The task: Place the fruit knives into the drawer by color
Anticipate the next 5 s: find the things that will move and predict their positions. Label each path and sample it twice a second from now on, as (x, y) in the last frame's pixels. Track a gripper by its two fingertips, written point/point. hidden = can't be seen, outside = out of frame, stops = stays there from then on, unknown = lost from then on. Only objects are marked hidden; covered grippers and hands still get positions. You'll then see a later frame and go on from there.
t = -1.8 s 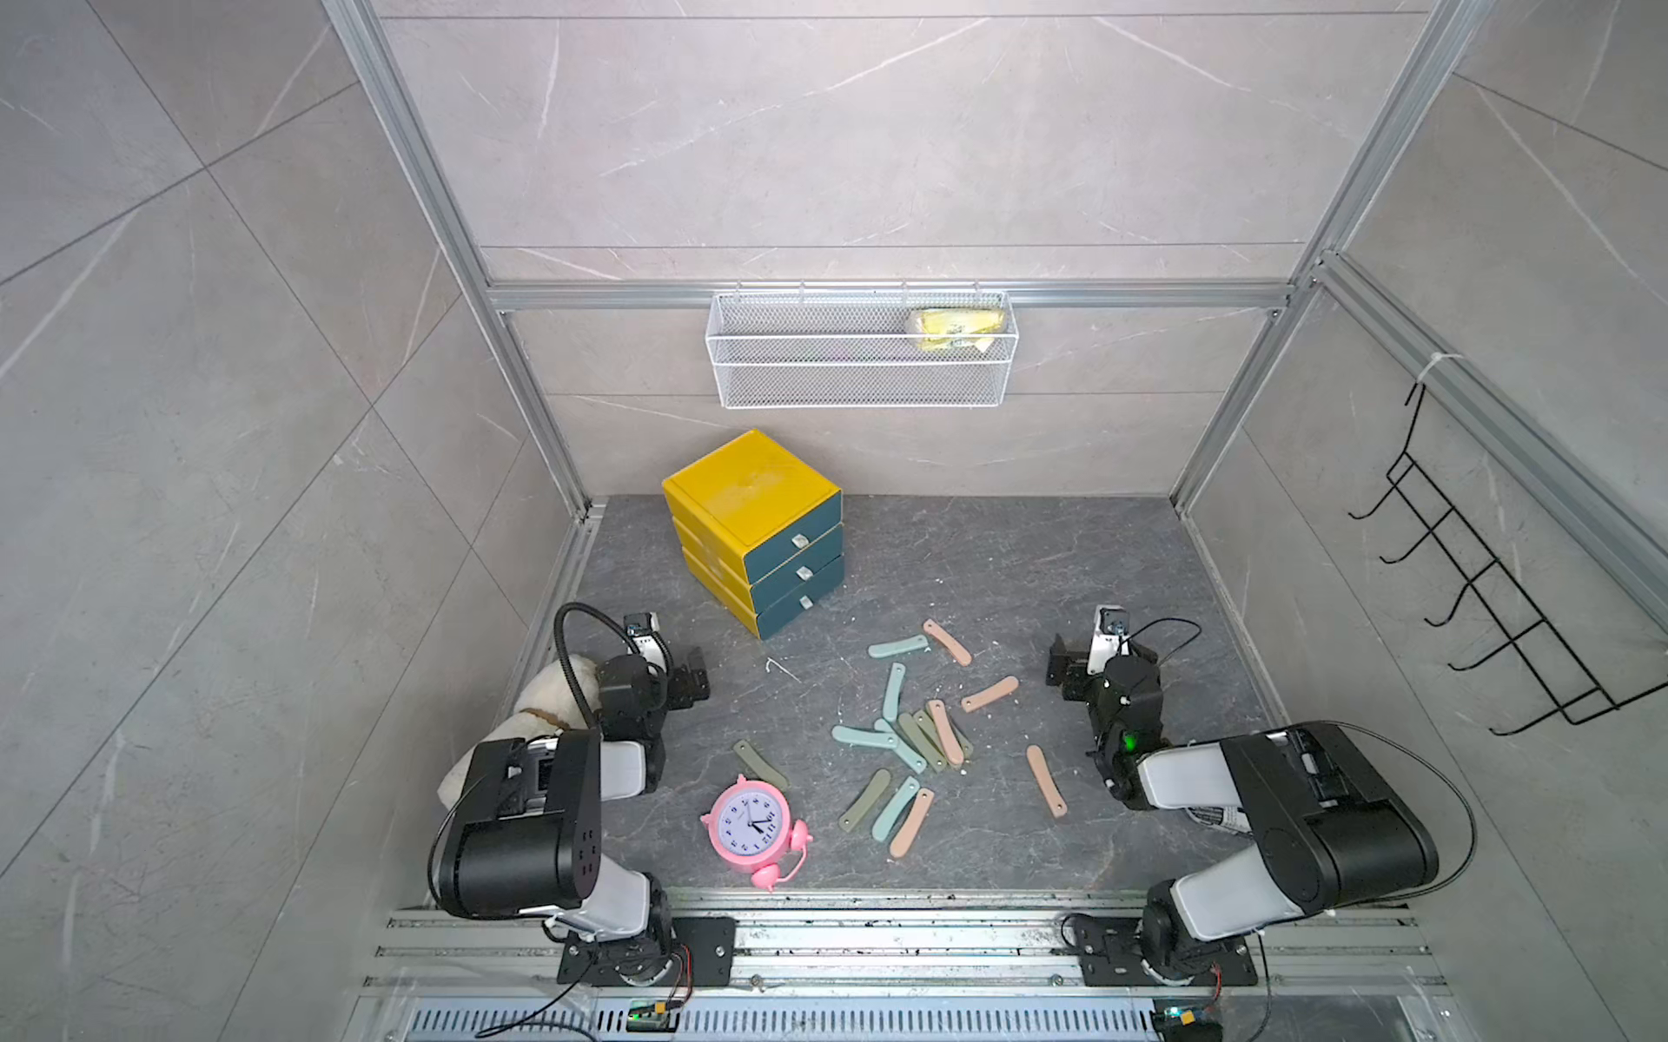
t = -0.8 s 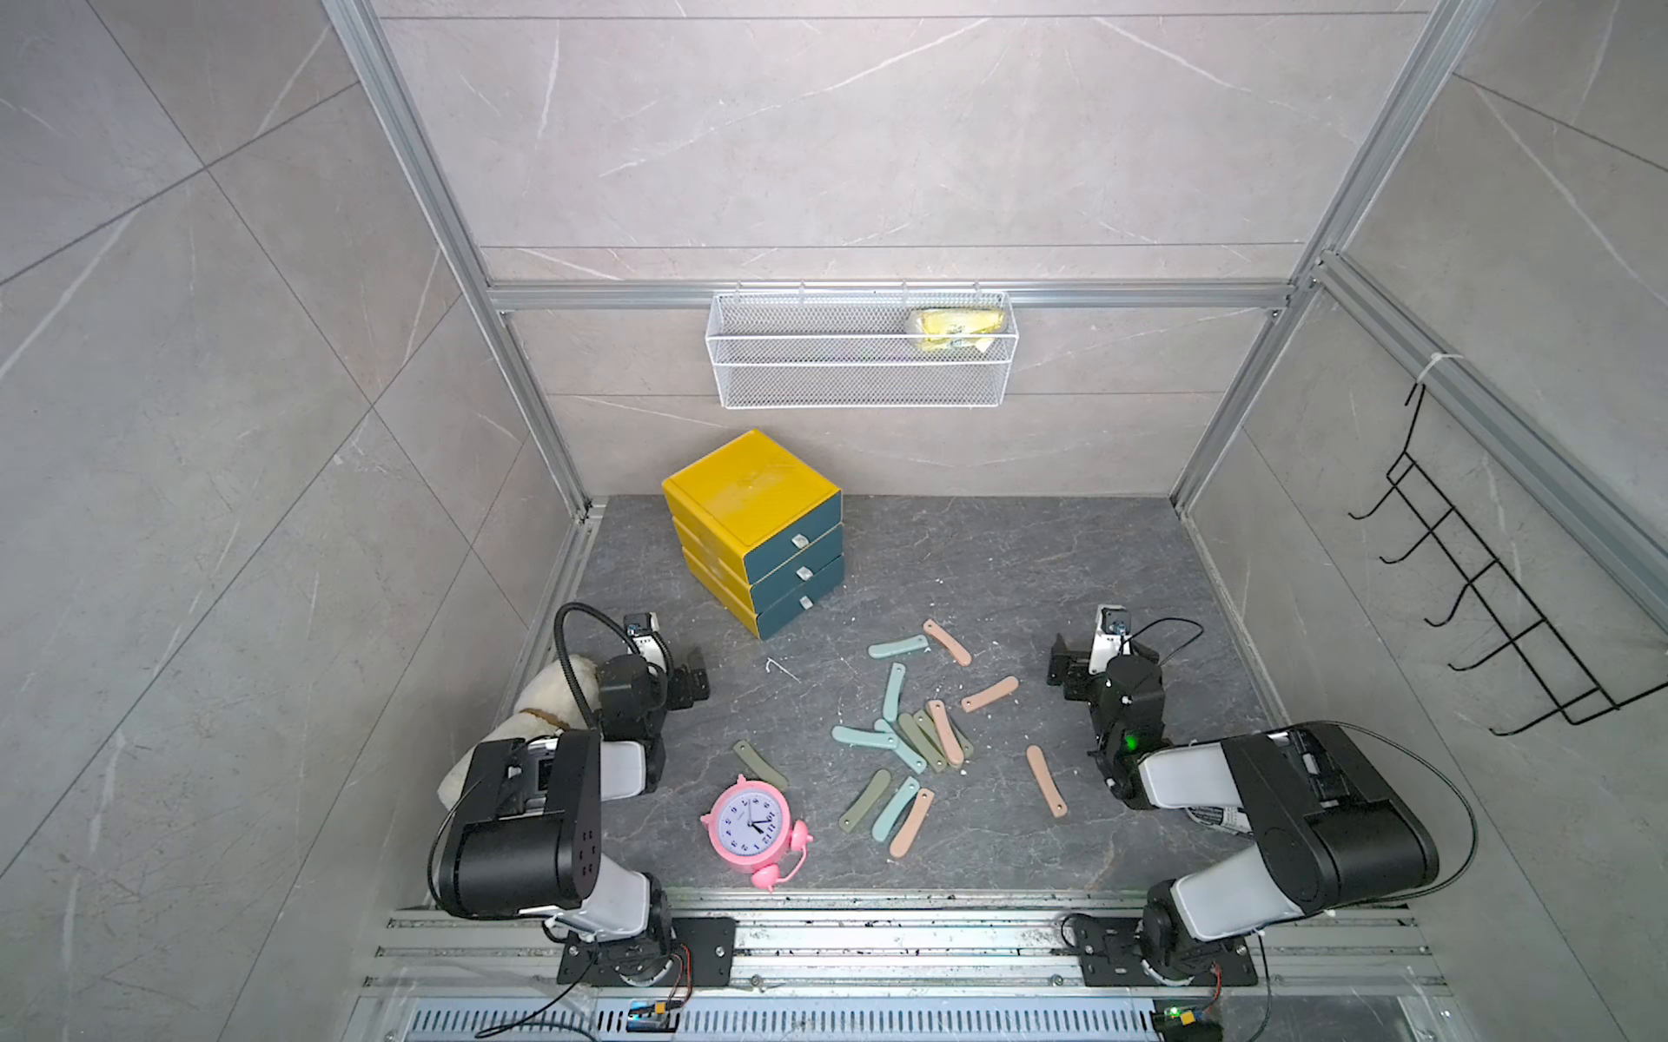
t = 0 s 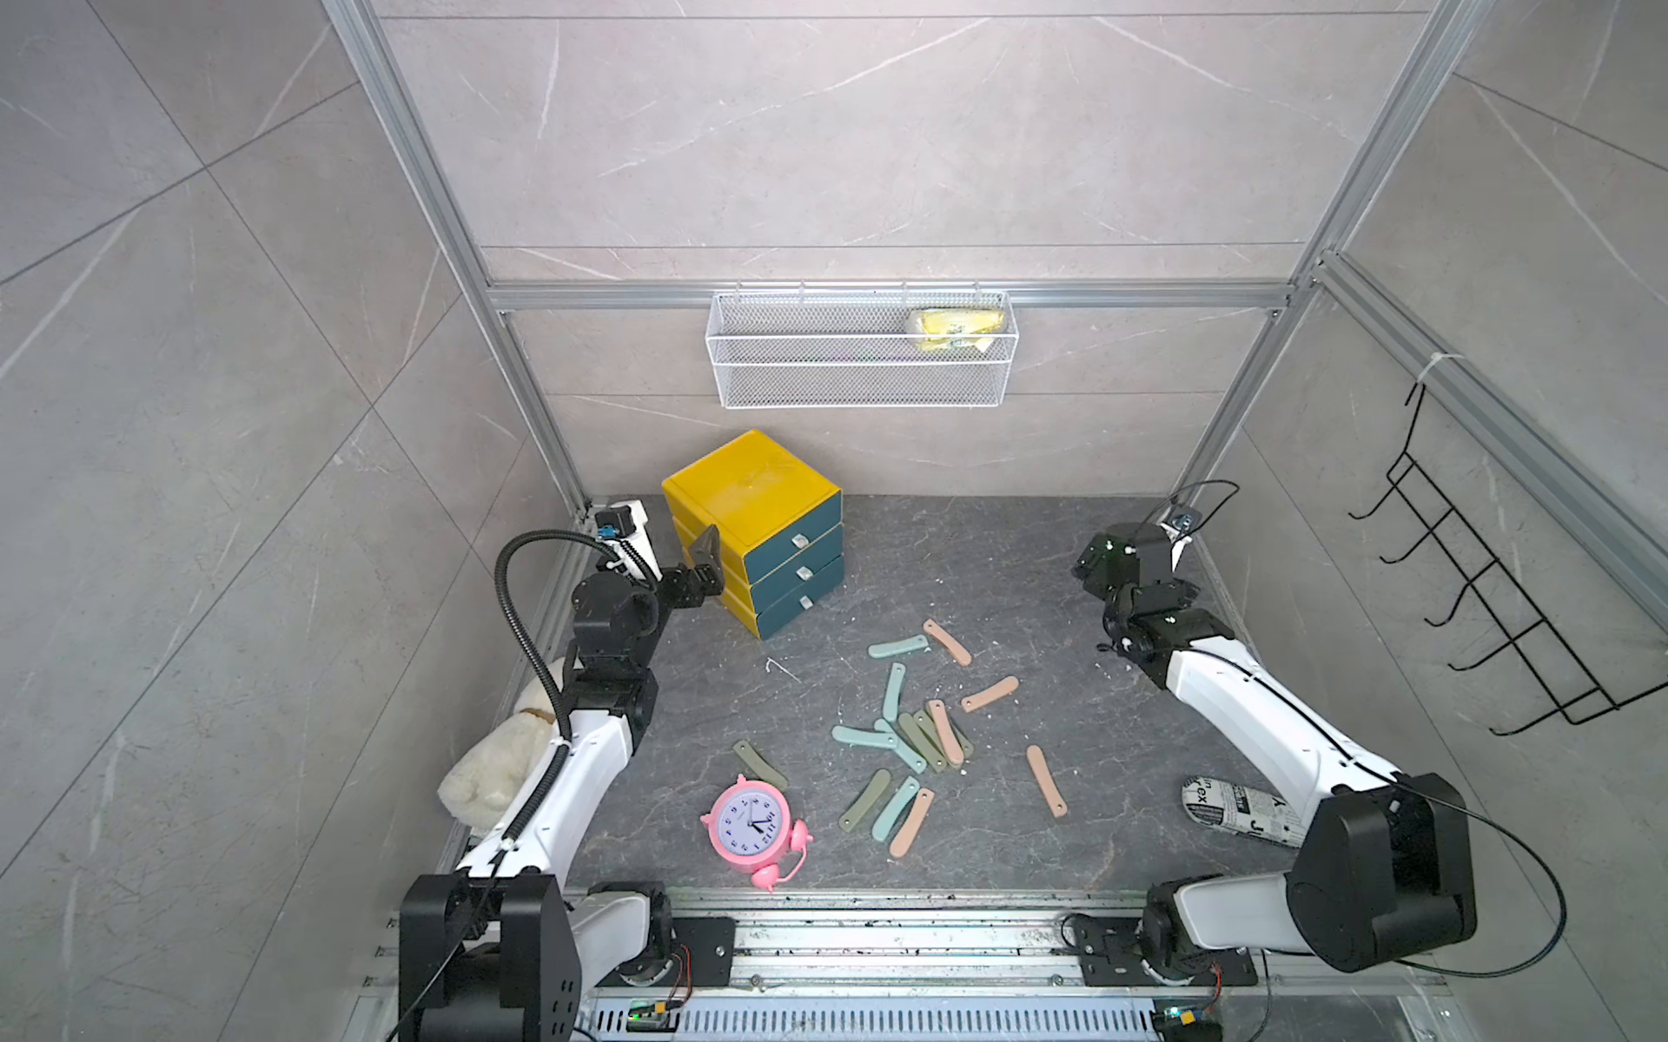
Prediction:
teal drawer with pull tab: (753, 505) (753, 505) (753, 505) (753, 505) (753, 505) (753, 505) (765, 513) (792, 541) (806, 551) stops
robot's left gripper: (650, 535)/(714, 529) (636, 543)/(685, 511) (635, 537)/(677, 500) (684, 563)/(715, 536) (690, 565)/(716, 542) (693, 567)/(718, 544) (694, 568)/(718, 546) (695, 566)/(718, 544) (686, 570)/(724, 536) (684, 555)/(734, 520) (738, 656)/(791, 631)
robot's right gripper: (1102, 546)/(1165, 581) (1041, 584)/(1098, 608) (929, 582)/(968, 598) (824, 543)/(845, 562) (796, 526)/(807, 542) (792, 532)/(801, 545) (801, 547)/(802, 548) (833, 579)/(834, 580) (837, 585)/(852, 606) (880, 639)/(912, 651) (965, 703)/(1008, 709)

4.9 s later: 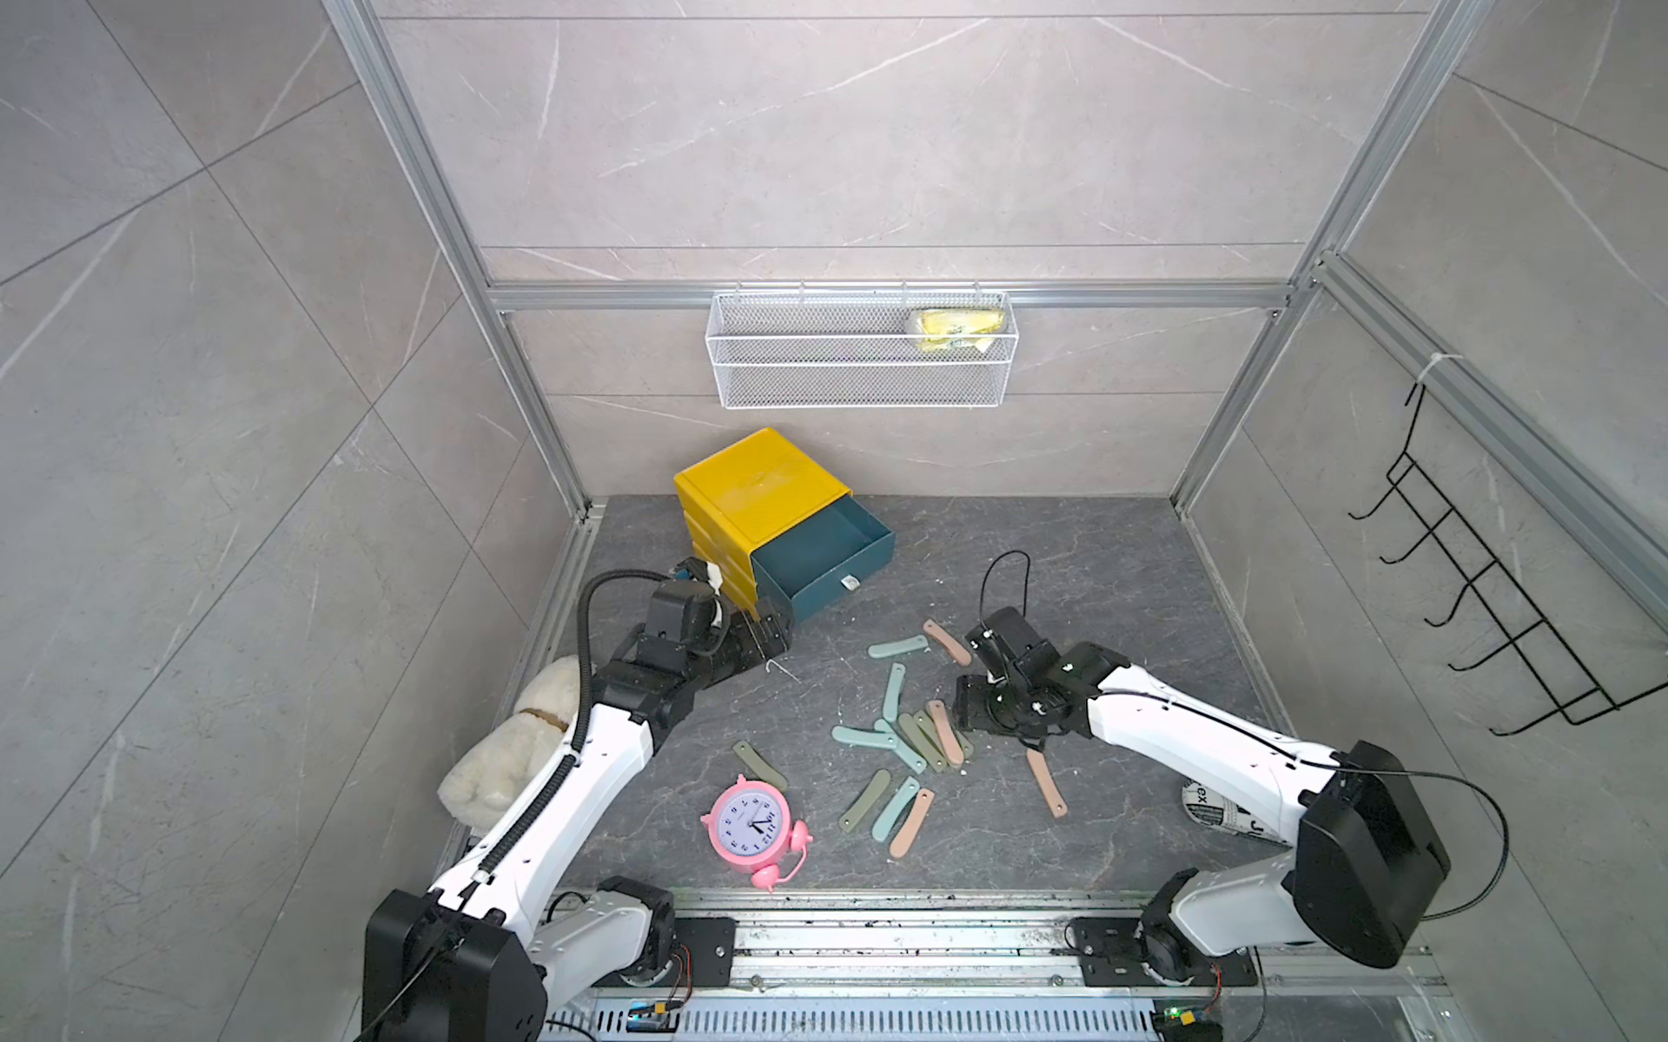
pink fruit knife: (946, 641) (946, 641) (949, 640) (956, 637) (959, 636) hidden (876, 520) (834, 492) hidden hidden hidden
robot's left gripper: (738, 643)/(791, 617) (734, 658)/(788, 633) (734, 663)/(788, 637) (733, 663)/(787, 637) (734, 665)/(788, 638) (734, 674)/(787, 647) (733, 676)/(787, 649) (731, 680)/(785, 653) (731, 680)/(785, 653) (755, 679)/(811, 657) (847, 680)/(902, 675)
robot's right gripper: (955, 711)/(999, 716) (942, 643)/(982, 644) (941, 650)/(972, 646) (957, 651)/(972, 650) (962, 650)/(975, 649) (969, 610)/(982, 611) (868, 520)/(882, 519) (827, 527)/(840, 526) (815, 527)/(850, 523) (887, 542)/(931, 542) (1000, 617)/(1040, 632)

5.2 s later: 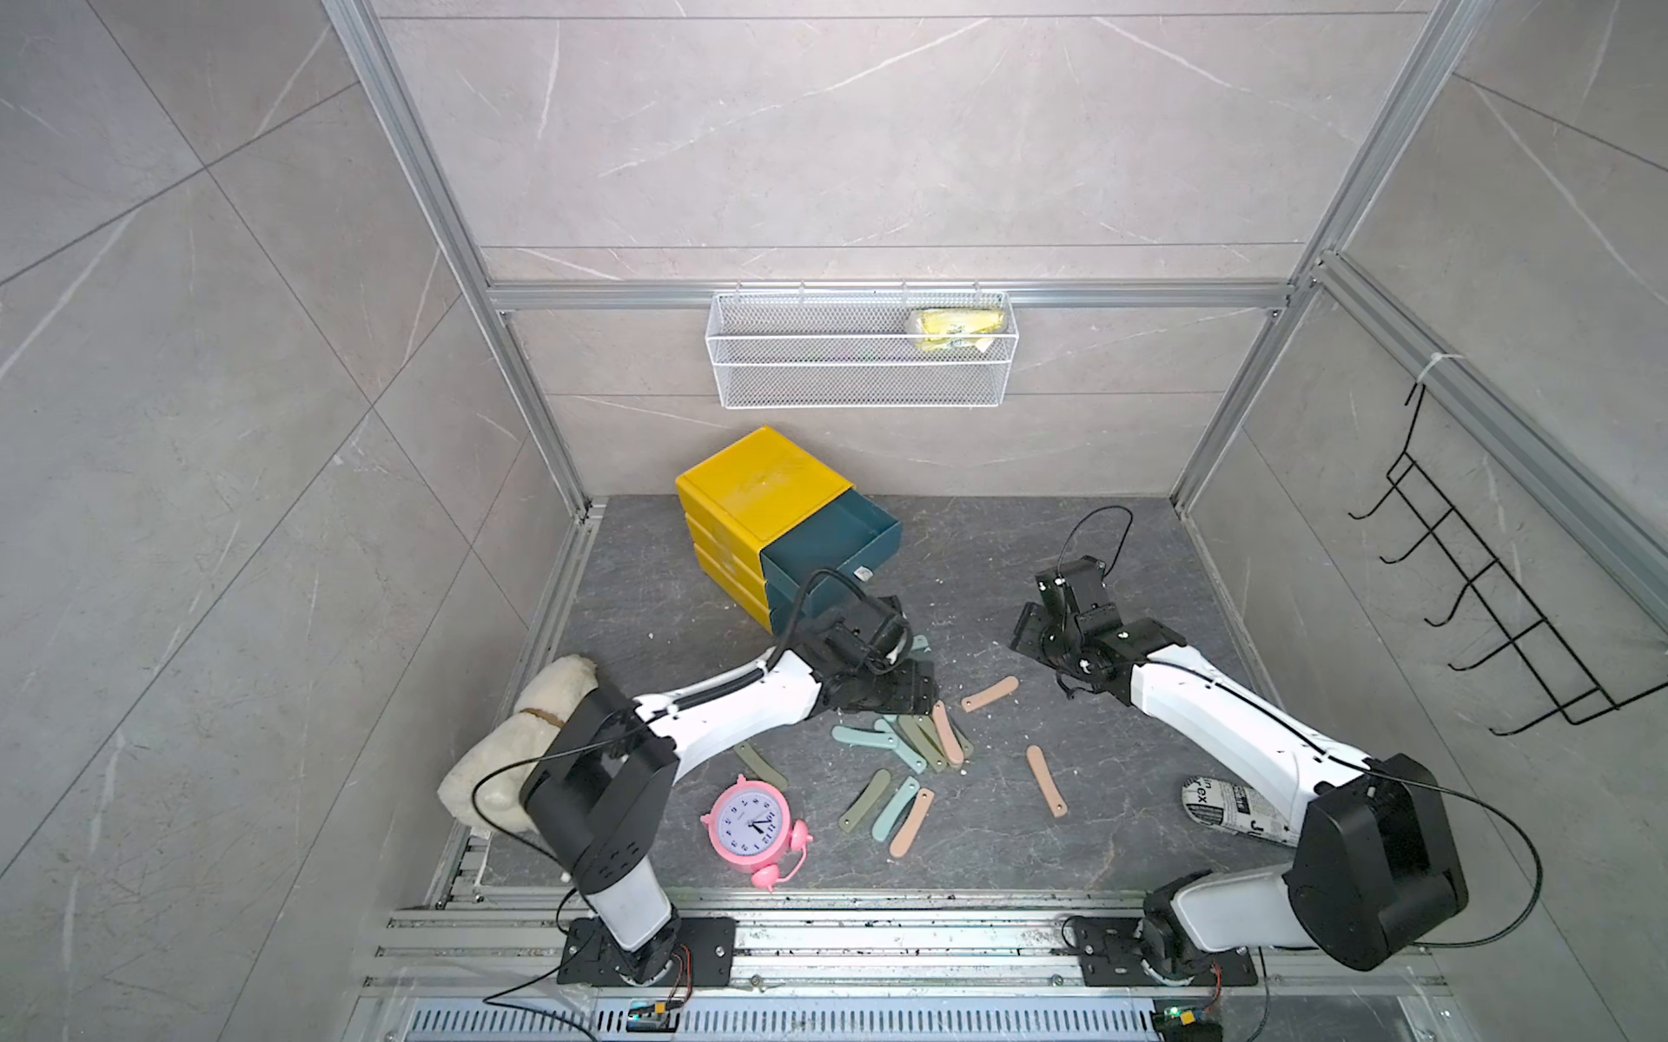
robot's left gripper: (886, 696)/(938, 696) (963, 654)/(1013, 672) (972, 687)/(1013, 714) (978, 697)/(998, 713) (980, 699)/(991, 707) (970, 691)/(980, 700) (965, 632)/(978, 640) (864, 541)/(878, 547) (802, 547)/(816, 551) (792, 545)/(825, 552) (775, 545)/(847, 550)
robot's right gripper: (1019, 627)/(1058, 644) (1063, 659)/(1102, 683) (1087, 659)/(1123, 688) (1092, 655)/(1126, 685) (1091, 656)/(1125, 685) (1090, 654)/(1123, 683) (1087, 654)/(1120, 683) (1085, 652)/(1117, 681) (1082, 655)/(1114, 684) (1078, 659)/(1112, 688) (1045, 696)/(1086, 720)

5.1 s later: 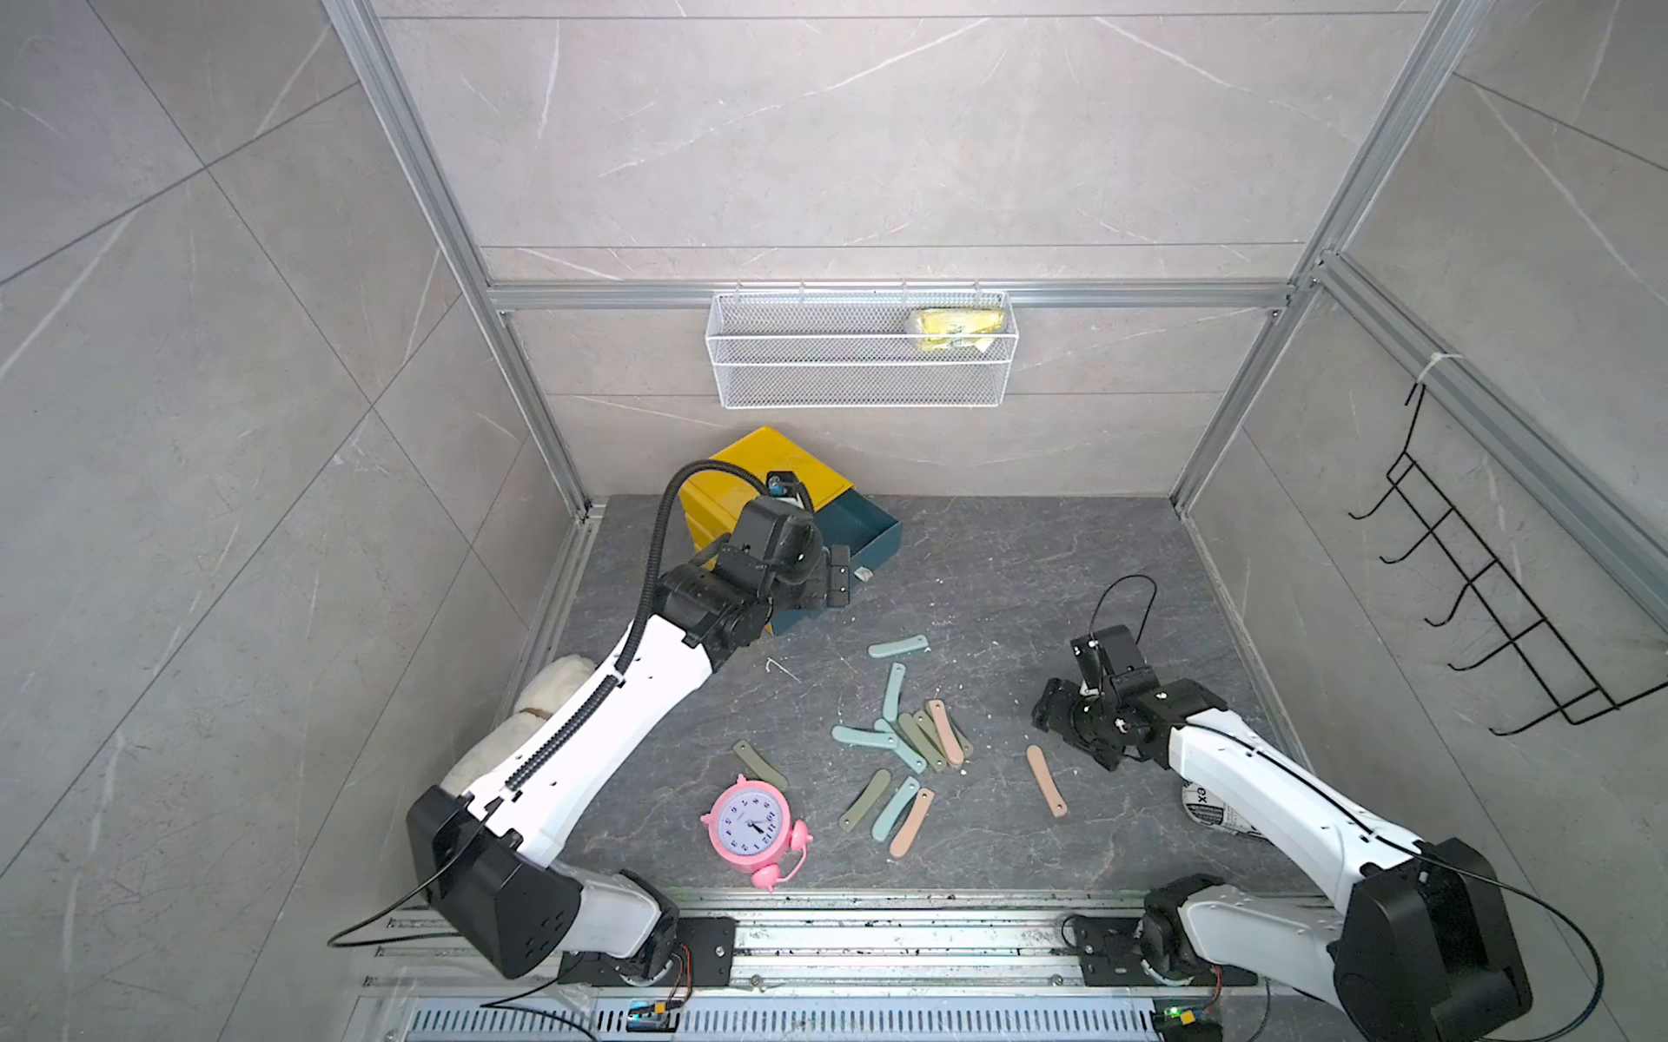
pink fruit knife: (1045, 779) (1045, 779) (1038, 779) (1026, 735) (956, 594) (831, 500) (834, 555) stops
robot's left gripper: (771, 562)/(843, 564) (766, 624)/(834, 623) (769, 621)/(837, 619) (766, 625)/(834, 622) (743, 643)/(812, 636) stops
robot's right gripper: (1035, 713)/(1077, 734) (1025, 782)/(1067, 794) (1030, 790)/(1048, 793) (1026, 764)/(1040, 766) (942, 574)/(955, 576) (823, 513)/(836, 513) (813, 521)/(846, 520) (856, 534)/(896, 533) (923, 636)/(962, 633) (933, 726)/(964, 722) (937, 733)/(959, 730)

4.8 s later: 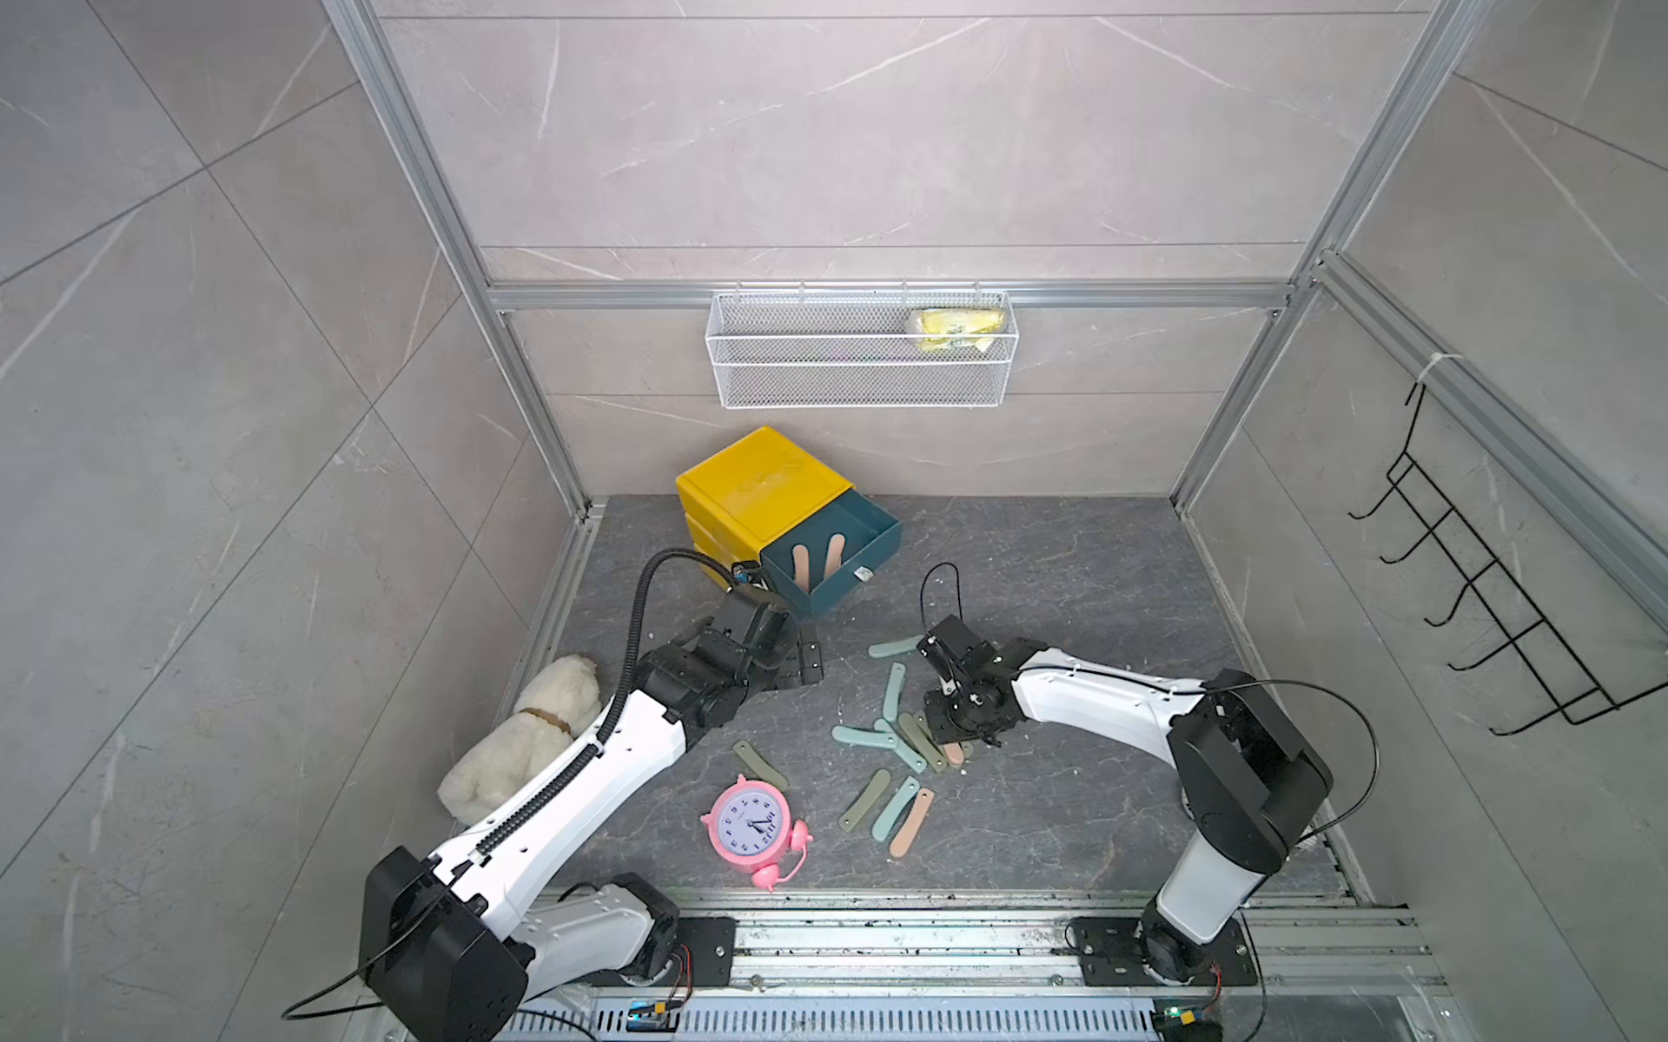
pink fruit knife: (943, 732) (945, 732) (943, 702) (892, 603) (826, 539) (813, 570) stops
robot's left gripper: (745, 653)/(814, 645) (746, 653)/(814, 646) (746, 654)/(815, 647) (746, 660)/(814, 653) (744, 663)/(813, 656) (747, 665)/(815, 658) (809, 690)/(875, 697) (898, 798)/(943, 820) (904, 819)/(939, 839) (914, 825)/(935, 840) (912, 818)/(925, 828)
robot's right gripper: (934, 730)/(959, 726) (937, 731)/(955, 728) (942, 719)/(957, 717) (896, 579)/(912, 578) (800, 534)/(816, 533) (795, 544)/(831, 542) (905, 551)/(945, 556) (981, 616)/(1020, 626) (998, 617)/(1037, 629) stops

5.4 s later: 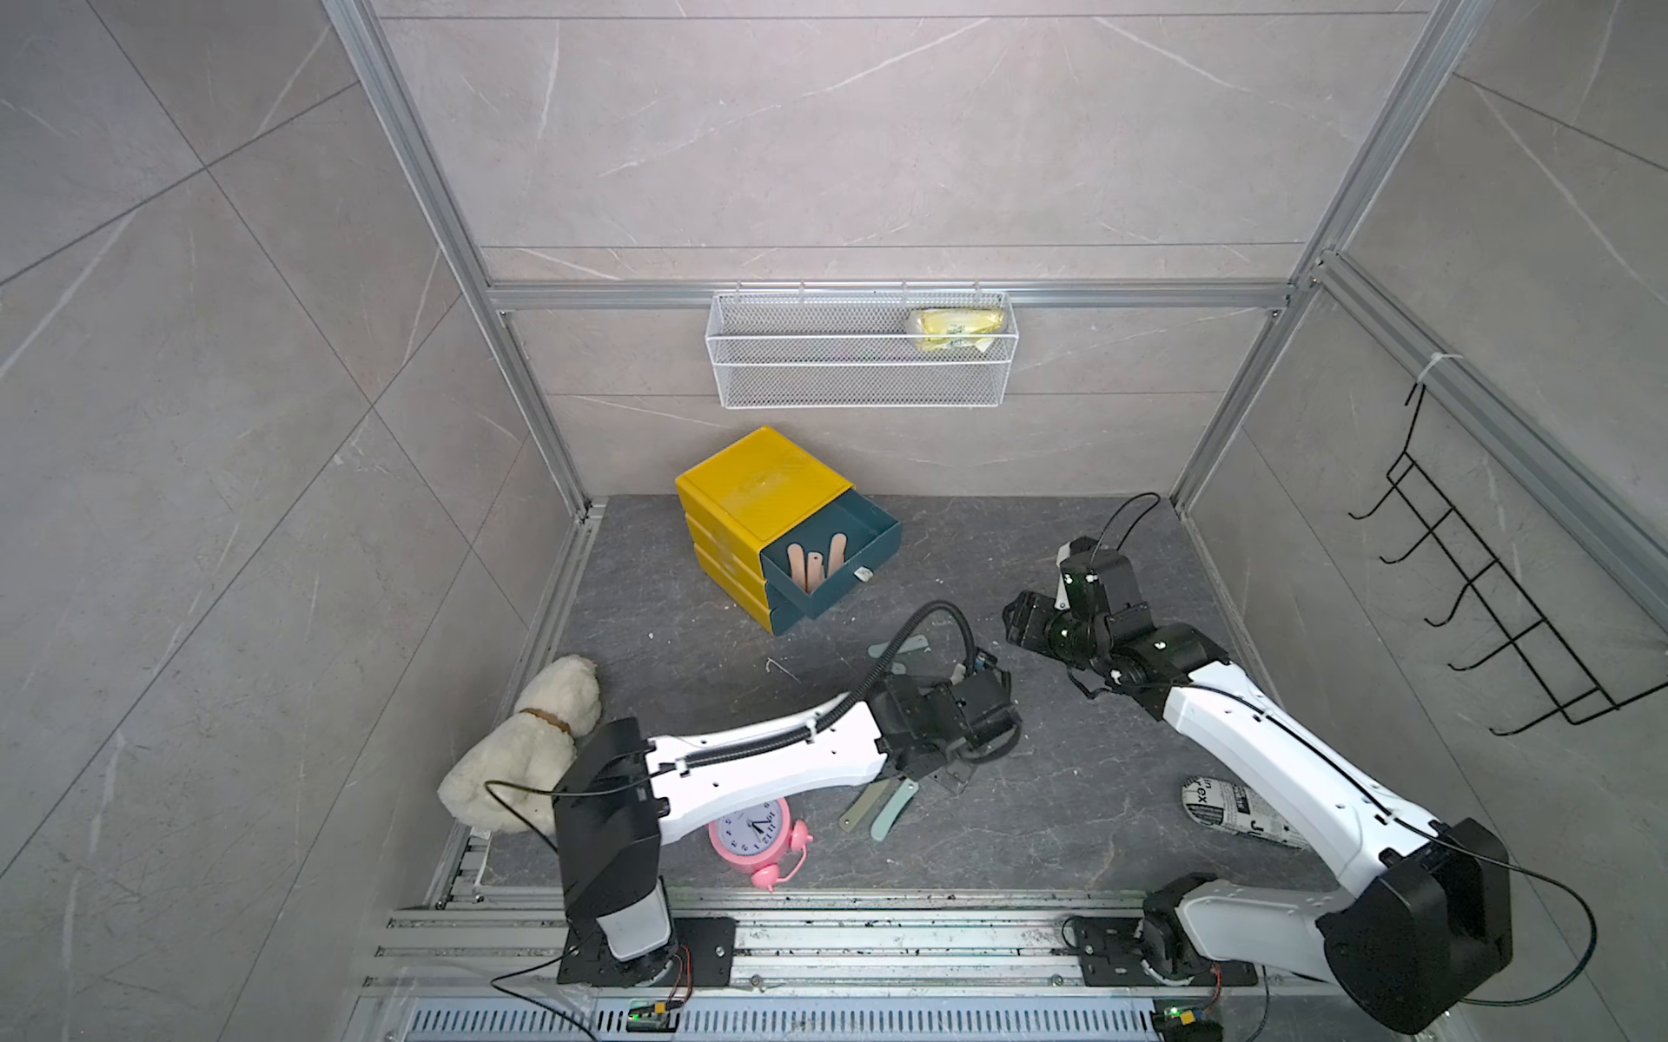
teal drawer with pull tab: (821, 547) (821, 547) (821, 547) (821, 547) (806, 536) (780, 515) (764, 500) stops
teal drawer with pull tab: (769, 531) hidden hidden (769, 531) (769, 531) (769, 531) (769, 531) (769, 531) (770, 533) (792, 554) (816, 576)
pink fruit knife: (813, 570) hidden hidden (805, 570) (795, 561) (784, 550) hidden hidden hidden hidden hidden
robot's left gripper: (935, 737)/(949, 746) (843, 552)/(859, 556) (806, 525)/(821, 527) (772, 526)/(834, 530) (680, 516)/(744, 503) (685, 517)/(748, 503) stops
robot's right gripper: (1005, 612)/(1043, 625) (1001, 614)/(1039, 627) (992, 613)/(1029, 626) (935, 598)/(972, 609) (864, 557)/(897, 574) (816, 531)/(848, 551) (820, 555)/(848, 575) (815, 563)/(830, 579) (814, 561)/(817, 565) (838, 588)/(839, 589) (851, 598)/(863, 611)

